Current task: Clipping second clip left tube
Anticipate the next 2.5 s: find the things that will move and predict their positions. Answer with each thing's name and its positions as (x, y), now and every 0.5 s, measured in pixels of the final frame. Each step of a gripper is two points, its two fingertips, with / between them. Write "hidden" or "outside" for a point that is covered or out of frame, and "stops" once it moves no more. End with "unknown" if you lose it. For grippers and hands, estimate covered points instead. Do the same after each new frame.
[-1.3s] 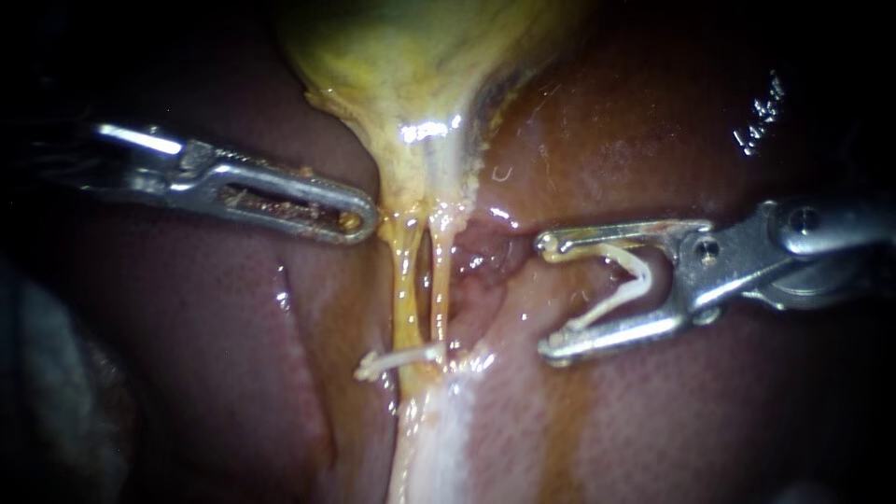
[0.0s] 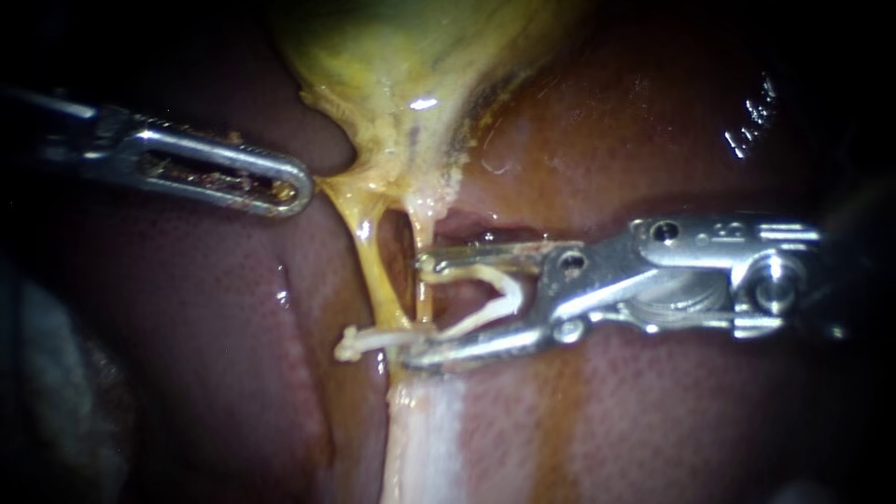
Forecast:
white surgical clip: (476, 300) (457, 317) (414, 328) (399, 349) (391, 367) (382, 355)
white surgical clip: (381, 340) (384, 340) (383, 341) (384, 353) (377, 370) (374, 375)
right gripper: (419, 262)/(402, 360) (405, 286)/(388, 370) (365, 298)/(349, 379) (341, 318)/(329, 404) (326, 339)/(317, 420) (316, 351)/(314, 379)

